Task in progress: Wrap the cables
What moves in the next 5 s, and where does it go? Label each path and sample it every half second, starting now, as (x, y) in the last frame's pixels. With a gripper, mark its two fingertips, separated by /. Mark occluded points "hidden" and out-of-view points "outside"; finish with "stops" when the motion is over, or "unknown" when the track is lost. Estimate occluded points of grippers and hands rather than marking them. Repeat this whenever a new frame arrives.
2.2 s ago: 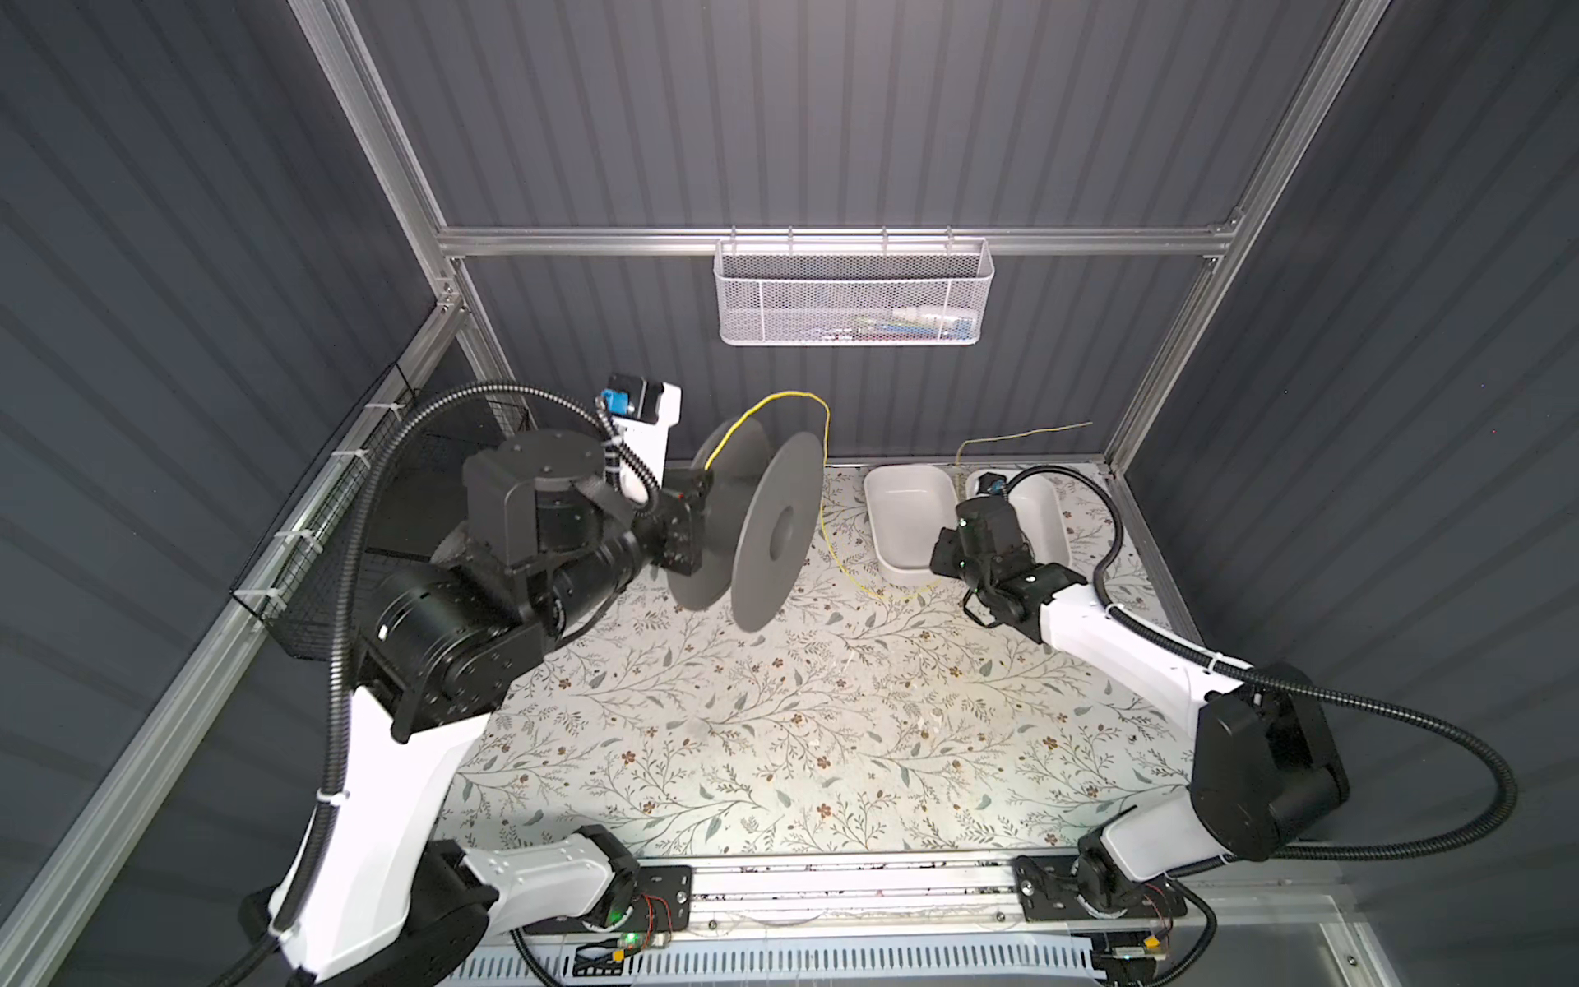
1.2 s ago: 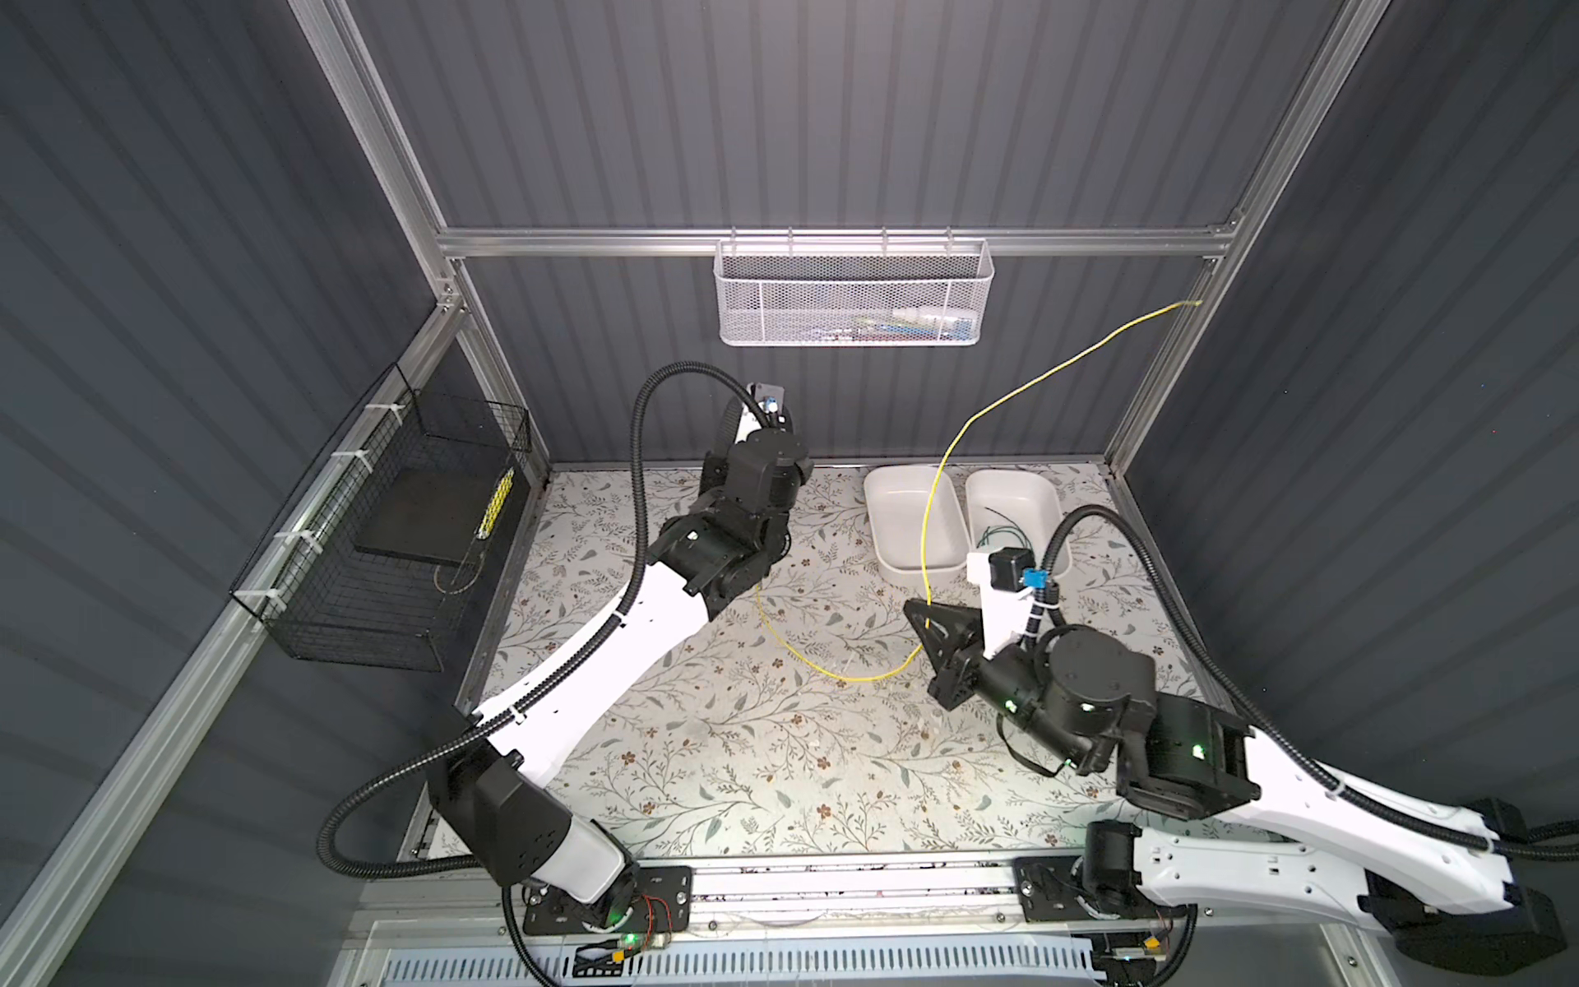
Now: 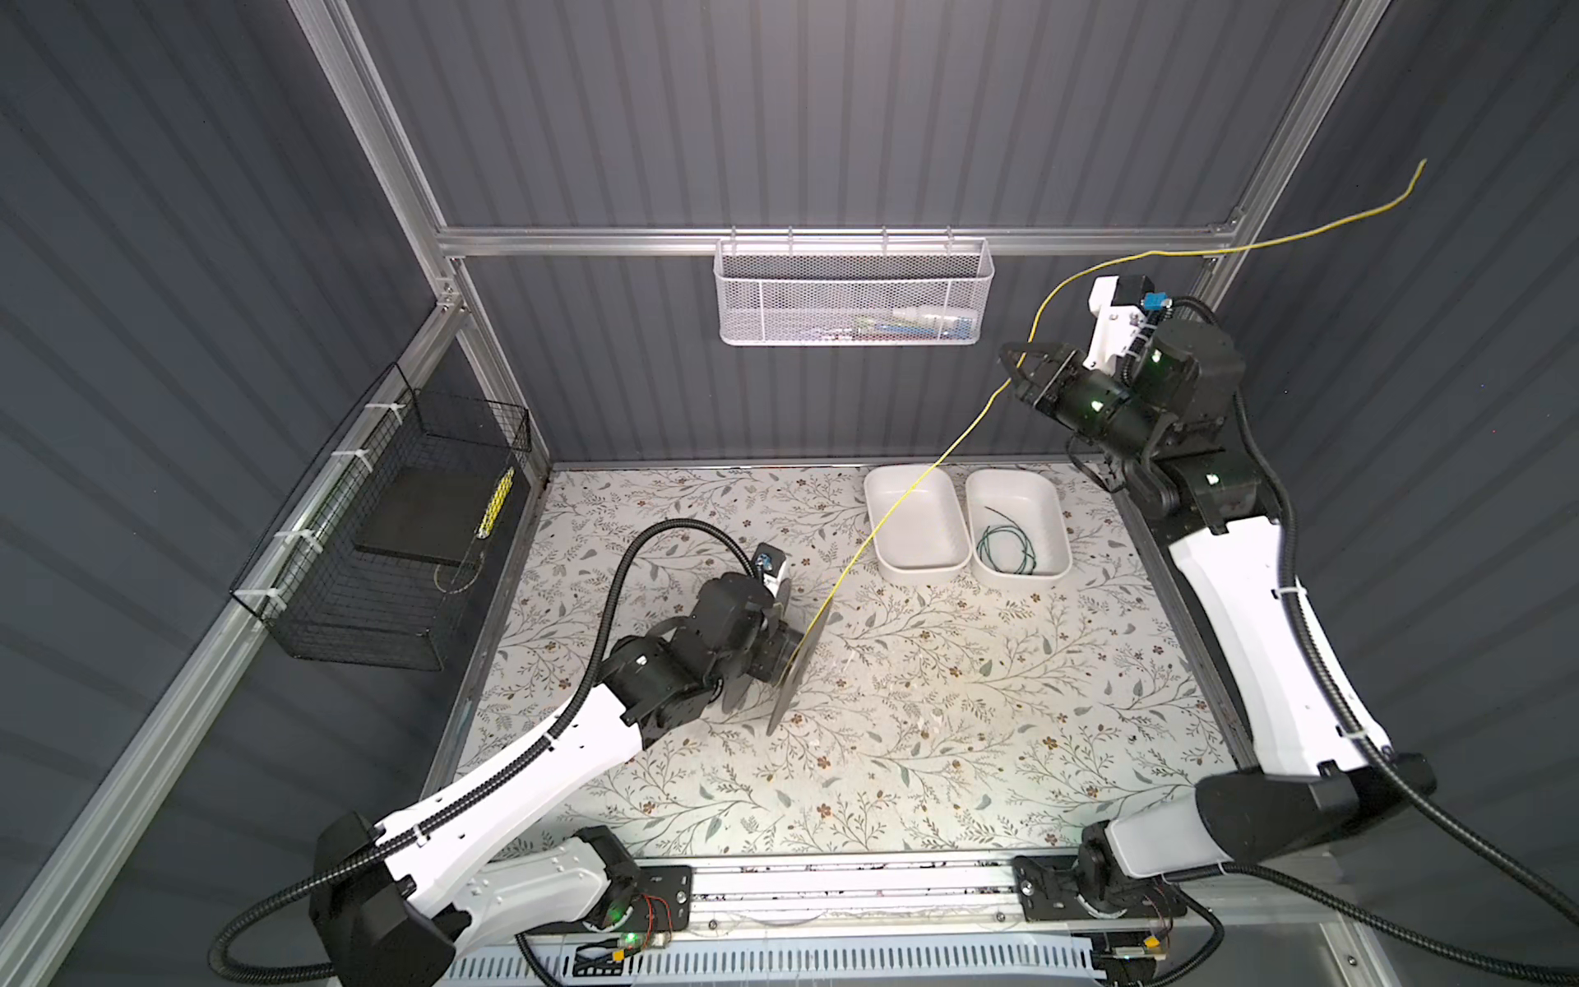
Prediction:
grey cable spool: (770, 656) (802, 658) (815, 639) (832, 588) (827, 531) (787, 518) (770, 595) (766, 635) (755, 655) (739, 670) (728, 647)
yellow cable: (1024, 365) (1013, 375) (1021, 426) (1011, 503) (998, 548) (1025, 551) (1040, 509) (1028, 467) (1005, 463) (994, 492) (970, 515)
robot's left gripper: (763, 614)/(766, 615) (782, 628)/(786, 629) (765, 637)/(769, 639) (801, 549)/(804, 551) (800, 457)/(804, 458) (741, 489)/(745, 488) (710, 567)/(713, 566) (718, 597)/(721, 596) (718, 616)/(721, 615) (711, 628)/(715, 628) (686, 595)/(689, 595)
robot's right gripper: (1000, 353)/(1000, 354) (999, 334)/(999, 334) (1018, 414)/(1018, 414) (1001, 499)/(1001, 499) (957, 583)/(957, 583) (1023, 558)/(1023, 558) (1028, 483)/(1028, 483) (1025, 432)/(1026, 432) (1068, 390)/(1070, 393) (1122, 365)/(1122, 365) (1135, 409)/(1135, 409)

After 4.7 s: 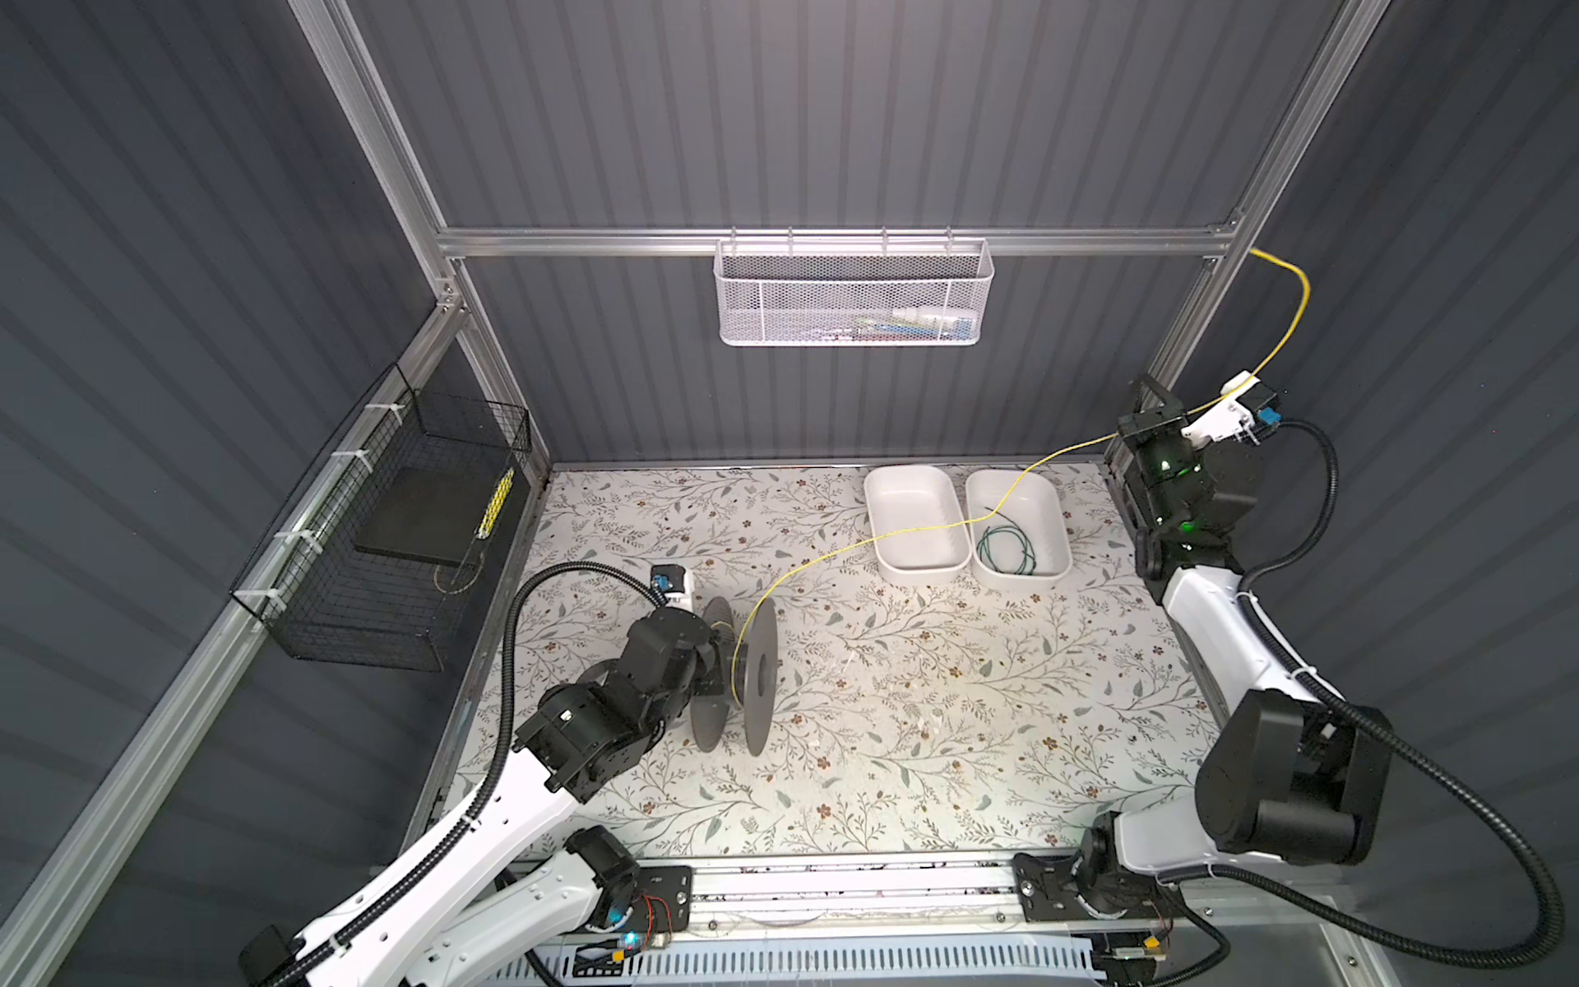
grey cable spool: (735, 674) (728, 627) (751, 539) (773, 492) (791, 479) (804, 536) (821, 606) (817, 651) (808, 674) (839, 607) (854, 537)
yellow cable: (994, 503) (954, 525) (899, 570) (889, 592) (883, 605) (928, 572) (1024, 483) (1014, 452) (948, 510) (932, 537) (928, 572)
robot's left gripper: (703, 631)/(707, 631) (691, 593)/(694, 593) (717, 485)/(720, 485) (750, 423)/(754, 423) (760, 448)/(764, 447) (772, 494)/(775, 494) (813, 550)/(816, 550) (813, 596)/(816, 598) (796, 632)/(799, 634) (793, 567)/(797, 569) (837, 446)/(841, 447)
robot's right gripper: (1135, 376)/(1135, 376) (1121, 431)/(1121, 431) (1013, 544)/(1013, 544) (932, 604)/(932, 604) (906, 616)/(906, 616) (910, 556)/(910, 556) (994, 423)/(994, 423) (1028, 354)/(1028, 354) (1009, 377)/(1009, 377) (993, 502)/(993, 502) (951, 592)/(951, 592)

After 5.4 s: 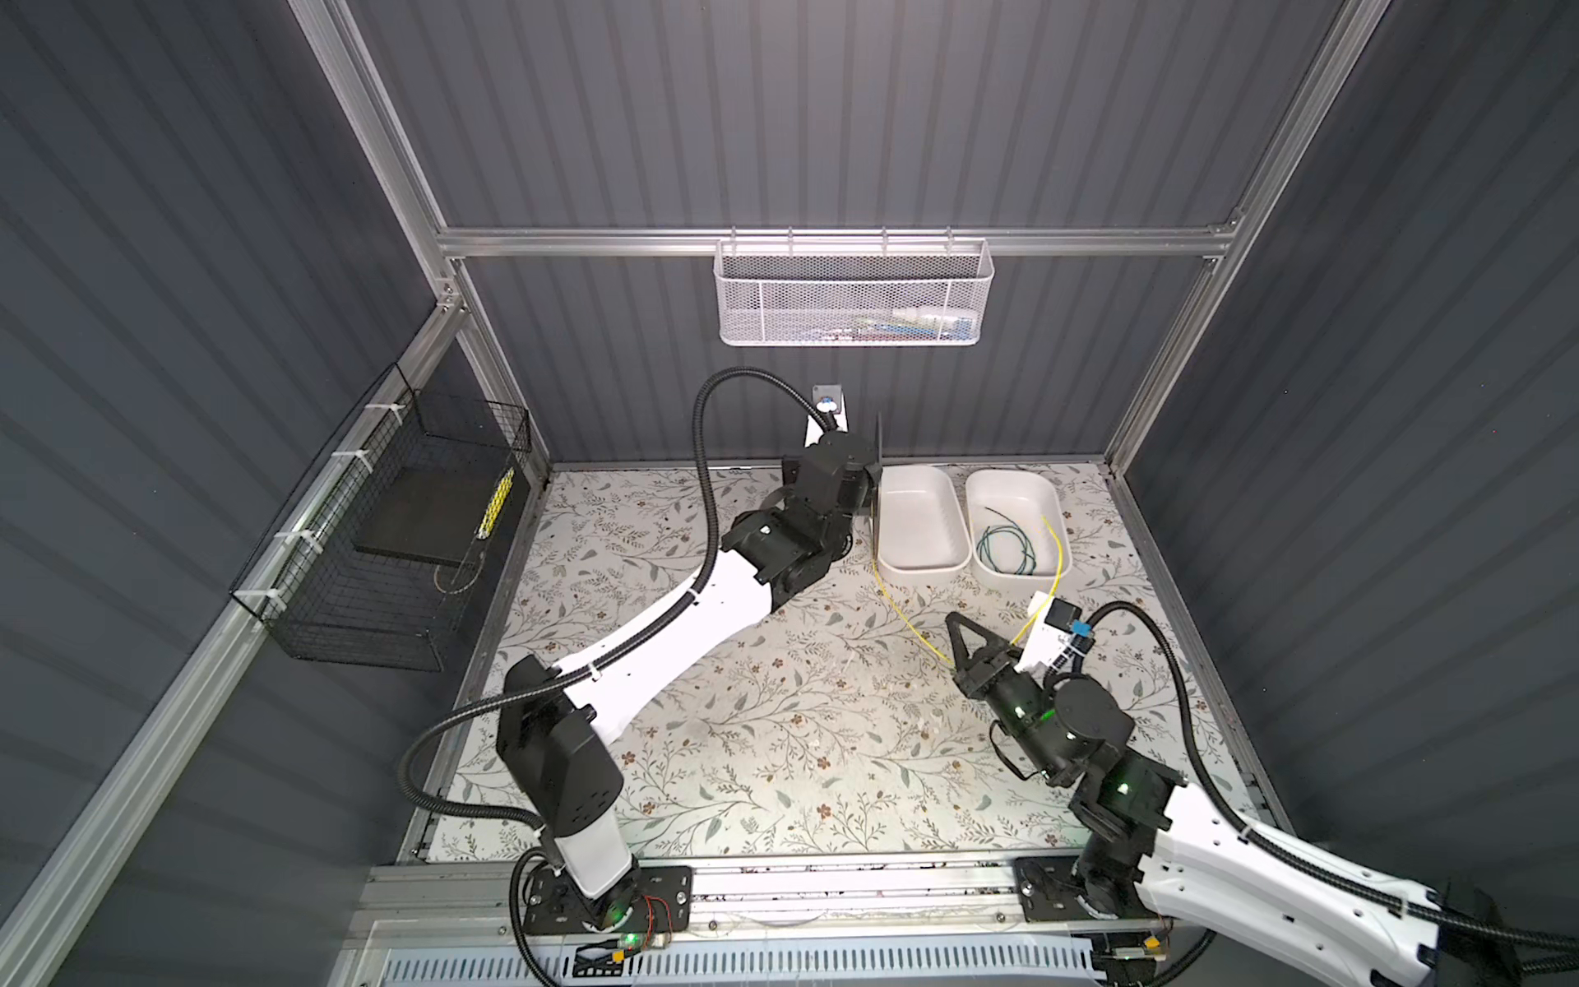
grey cable spool: (854, 481) (854, 553) (842, 619) (830, 666) (836, 674) (849, 636) (865, 589) (863, 590) (860, 595) (856, 607) (856, 614)
yellow cable: (933, 605) (917, 560) (910, 565) (906, 587) (902, 608) (891, 597) (888, 582) (893, 562) (895, 551) (893, 562) (893, 569)
robot's left gripper: (827, 439)/(831, 439) (834, 500)/(837, 500) (845, 572)/(848, 573) (822, 624)/(825, 626) (830, 624)/(833, 626) (845, 600)/(848, 602) (837, 530)/(840, 531) (843, 560)/(846, 562) (857, 537)/(860, 538) (858, 551)/(861, 552) (854, 558)/(857, 560)
robot's right gripper: (950, 613)/(950, 613) (914, 538)/(914, 538) (929, 453)/(929, 453) (959, 470)/(959, 470) (966, 477)/(966, 477) (963, 531)/(963, 531) (951, 554)/(951, 554) (952, 513)/(952, 518) (938, 457)/(938, 468) (934, 464)/(938, 470) (962, 465)/(971, 473)

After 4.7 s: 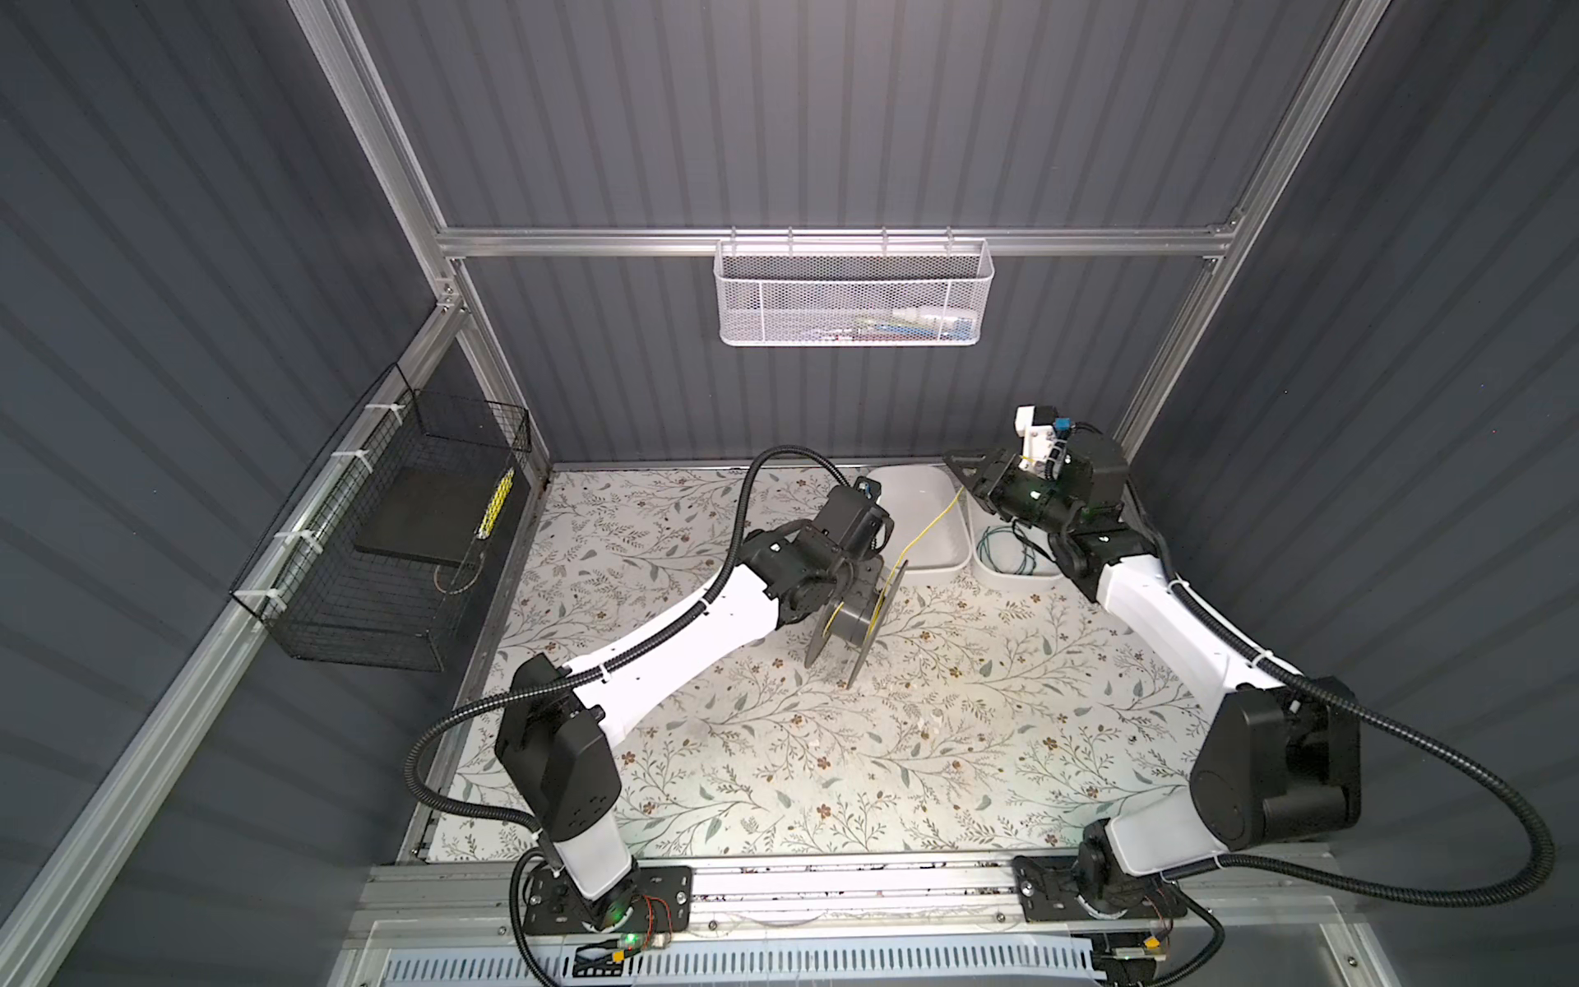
grey cable spool: (854, 617) (859, 612) (861, 617) (859, 619) (862, 602) (868, 563) (864, 543) (854, 563) (839, 575) (835, 594) (832, 613)
yellow cable: (893, 568) (893, 570) (898, 572) (893, 578) (881, 582) (868, 582) (873, 568) (864, 582) (864, 609) (862, 640) (860, 670)
robot's left gripper: (853, 563)/(855, 564) (855, 558)/(858, 559) (856, 566)/(859, 567) (833, 587)/(835, 589) (820, 590)/(823, 591) (826, 509)/(829, 509) (824, 510)/(827, 510) (818, 528)/(821, 528) (805, 539)/(807, 539) (812, 556)/(814, 556) (806, 586)/(808, 587)
robot's right gripper: (945, 457)/(952, 464) (979, 474)/(988, 481) (998, 479)/(999, 480) (1000, 470)/(1000, 470) (981, 522)/(982, 522) (934, 597)/(934, 597) (931, 602)/(931, 602) (926, 610)/(931, 614) (928, 618)/(938, 623) (922, 630)/(941, 636) (932, 639)/(954, 644)

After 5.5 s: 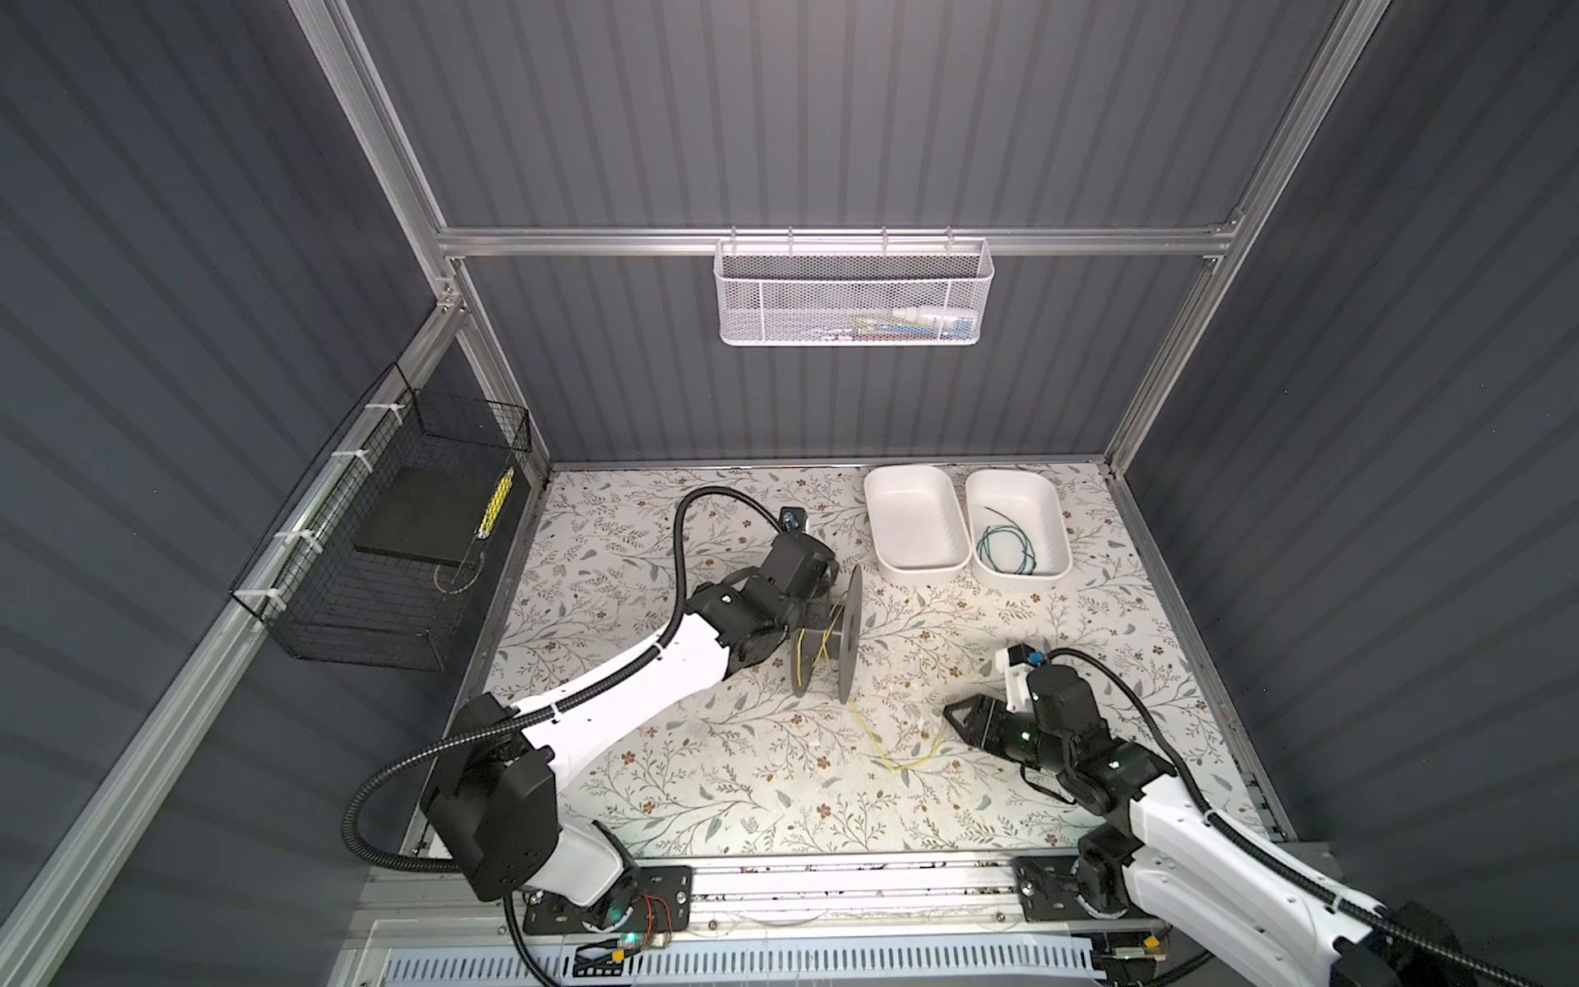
grey cable spool: (829, 632) (829, 632) (829, 630) (832, 622) (833, 622) (834, 622) (836, 617) (834, 617) (836, 568) (844, 564) (851, 560)
yellow cable: (859, 701) (859, 701) (859, 700) (859, 696) (860, 696) (861, 696) (861, 693) (859, 693) (861, 656) (875, 611) (888, 565)
robot's left gripper: (805, 585)/(807, 585) (805, 584)/(808, 584) (802, 584)/(817, 586) (791, 592)/(834, 603) (805, 612)/(839, 622) (793, 635)/(814, 640) (808, 621)/(823, 625) (804, 634)/(806, 635) (800, 591)/(803, 592) (804, 588)/(806, 589) (810, 582)/(812, 583)
robot's right gripper: (944, 705)/(962, 712) (932, 720)/(942, 724) (936, 714)/(936, 714) (937, 711)/(937, 711) (936, 710)/(937, 710) (935, 706)/(935, 706) (935, 704)/(935, 705) (936, 701)/(936, 701) (934, 693)/(934, 693) (945, 631)/(945, 631) (984, 543)/(984, 543)

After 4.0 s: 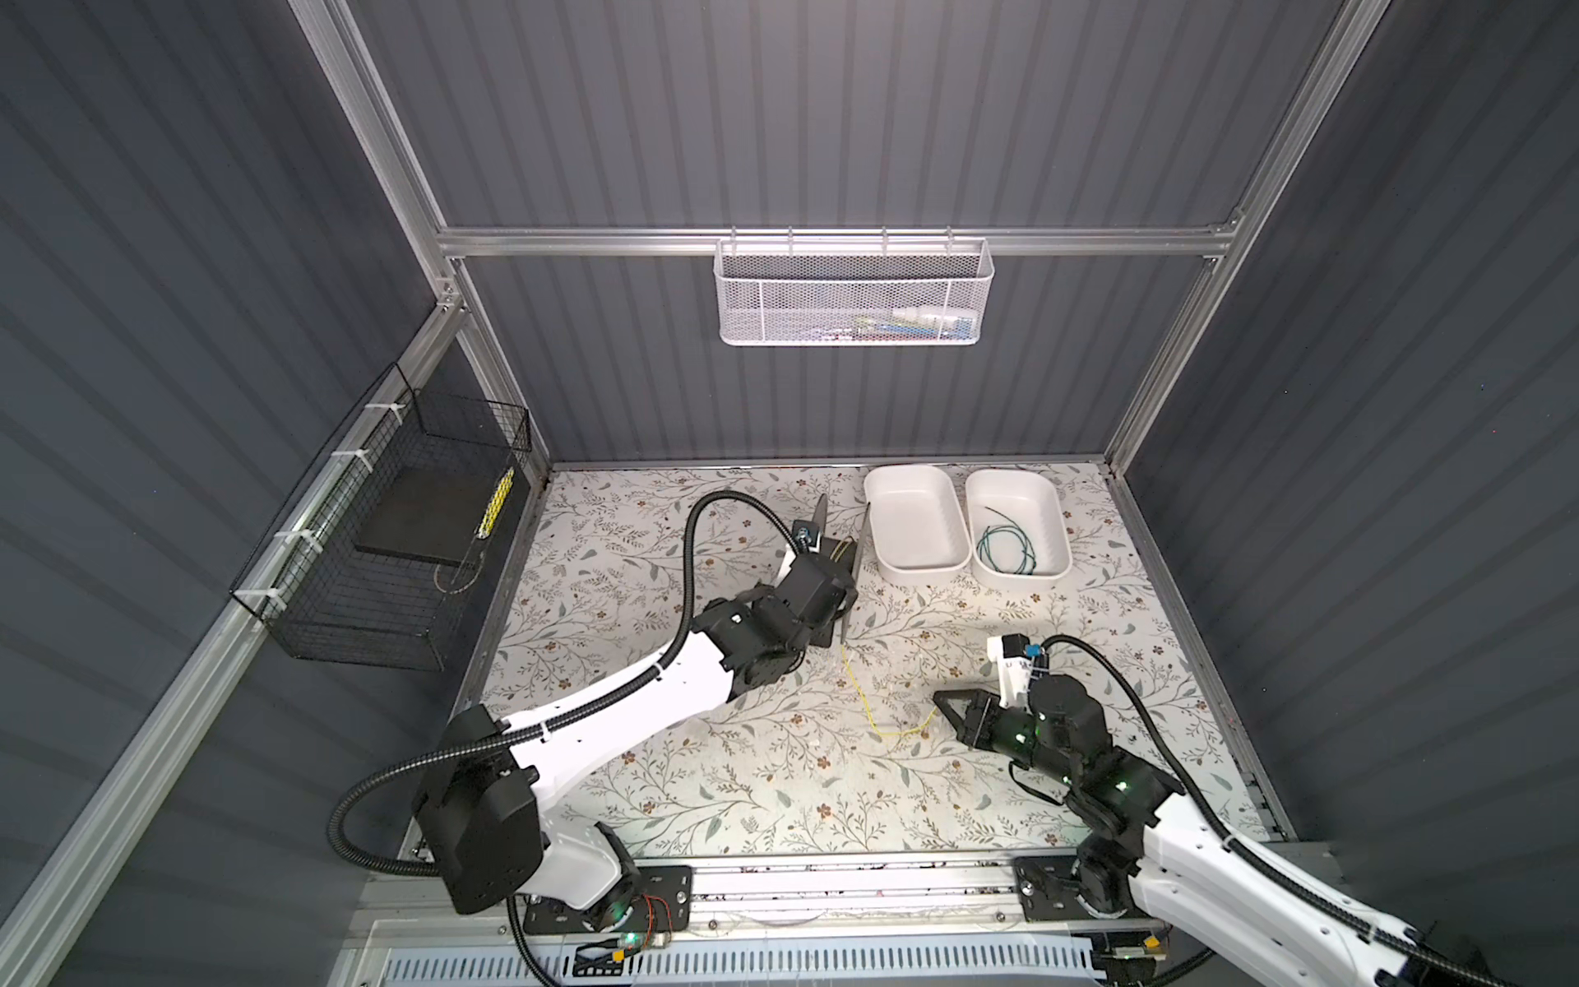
grey cable spool: (836, 568) (844, 564) (851, 560) (822, 605) (817, 617) (849, 550) (856, 498) (863, 515) (870, 526) (864, 540) (859, 548)
yellow cable: (861, 656) (875, 611) (888, 565) (878, 526) (854, 565) (859, 548) (864, 523) (871, 534) (873, 531) (869, 534) (864, 540)
robot's left gripper: (800, 591)/(803, 592) (804, 588)/(806, 589) (810, 582)/(812, 583) (779, 617)/(782, 619) (770, 634)/(773, 635) (803, 564)/(806, 566) (820, 520)/(823, 520) (829, 528)/(833, 528) (831, 539)/(834, 539) (825, 562)/(828, 563) (817, 573)/(820, 574)
robot's right gripper: (934, 693)/(934, 693) (945, 631)/(945, 631) (984, 543)/(984, 543) (1000, 385)/(1000, 385) (978, 456)/(978, 456) (976, 556)/(976, 556) (922, 607)/(922, 607) (892, 586)/(892, 586) (865, 539)/(865, 539) (883, 501)/(883, 501) (885, 491)/(885, 491)

